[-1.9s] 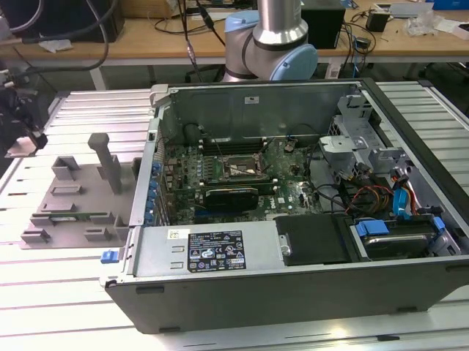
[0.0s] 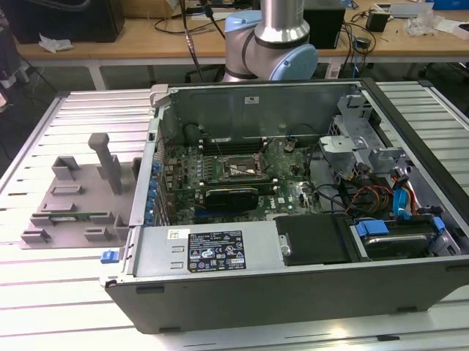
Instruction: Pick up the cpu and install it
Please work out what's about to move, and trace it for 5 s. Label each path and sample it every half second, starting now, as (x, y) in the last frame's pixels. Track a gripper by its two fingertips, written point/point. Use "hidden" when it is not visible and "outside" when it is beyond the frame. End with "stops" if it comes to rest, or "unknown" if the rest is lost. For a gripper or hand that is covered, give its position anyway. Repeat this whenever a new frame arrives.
square silver CPU: (0, 102) hidden hidden hidden hidden hidden hidden (13, 60) (24, 59) (35, 59) (49, 59)
gripper: (11, 98)/outside (0, 81)/outside outside outside outside (10, 57)/outside (25, 57)/outside (35, 57)/(1, 57) (45, 57)/(10, 57) (57, 57)/(22, 57) (74, 56)/(39, 57)

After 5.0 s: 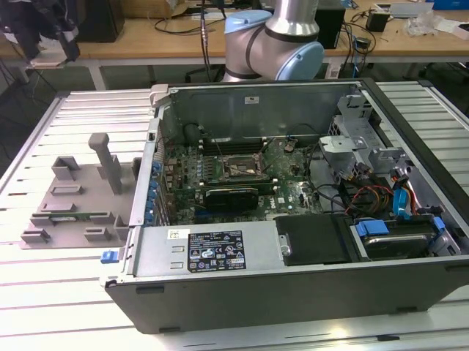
square silver CPU: (49, 59) (67, 58) (80, 57) (93, 57) (109, 56) (122, 56) (150, 58) (180, 65) (201, 72) (221, 81) (235, 88)
gripper: (74, 56)/(39, 57) (90, 56)/(56, 57) (104, 56)/(69, 57) (116, 56)/(82, 56) (132, 56)/(98, 56) (144, 56)/(110, 56) (163, 56)/(129, 57) (197, 65)/(164, 66) (225, 76)/(193, 76) (239, 83)/(208, 83) (253, 91)/(223, 91)

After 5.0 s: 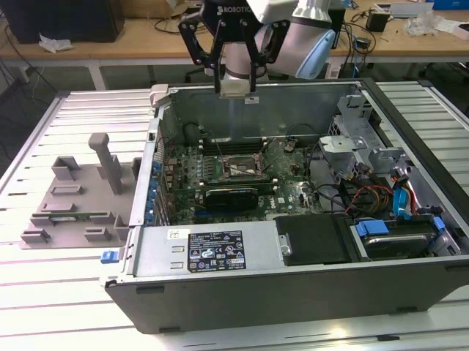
square silver CPU: (235, 88) (240, 95) (240, 102) (241, 108) (241, 116) (241, 121) (241, 127) (241, 132) (241, 136) (241, 139) (241, 142)
gripper: (253, 91)/(223, 91) (256, 98)/(227, 98) (256, 104)/(227, 104) (255, 109)/(227, 109) (255, 117)/(228, 117) (255, 124)/(229, 124) (255, 130)/(230, 130) (255, 135)/(230, 135) (254, 138)/(229, 138) (253, 140)/(229, 140) (253, 144)/(230, 144)

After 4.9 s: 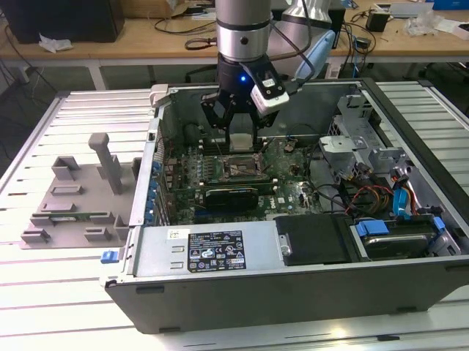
square silver CPU: (241, 142) (241, 144) (241, 146) (241, 146) (241, 147) (240, 148) (240, 148) stops
gripper: (253, 143)/(230, 143) (252, 147)/(230, 147) (252, 147)/(230, 147) (252, 147)/(230, 147) (252, 147)/(230, 147) (252, 151)/(230, 148) (252, 153)/(231, 148) (252, 154)/(231, 148) (251, 156)/(232, 147) (250, 158)/(233, 148) (249, 159)/(234, 148)

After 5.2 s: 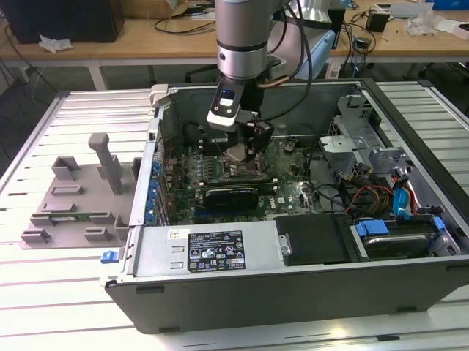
square silver CPU: (238, 152) (238, 154) (239, 154) (241, 155) (243, 156) (243, 157) (244, 159) (244, 159) (244, 160) (243, 162) (242, 164)
gripper: (249, 160)/(234, 148) (248, 162)/(235, 149) (247, 163)/(236, 150) (250, 164)/(240, 150) (249, 166)/(242, 151) (248, 167)/(243, 152) (246, 168)/(244, 153) (246, 168)/(244, 153) (245, 170)/(244, 155) (244, 172)/(243, 157) (243, 173)/(242, 159)

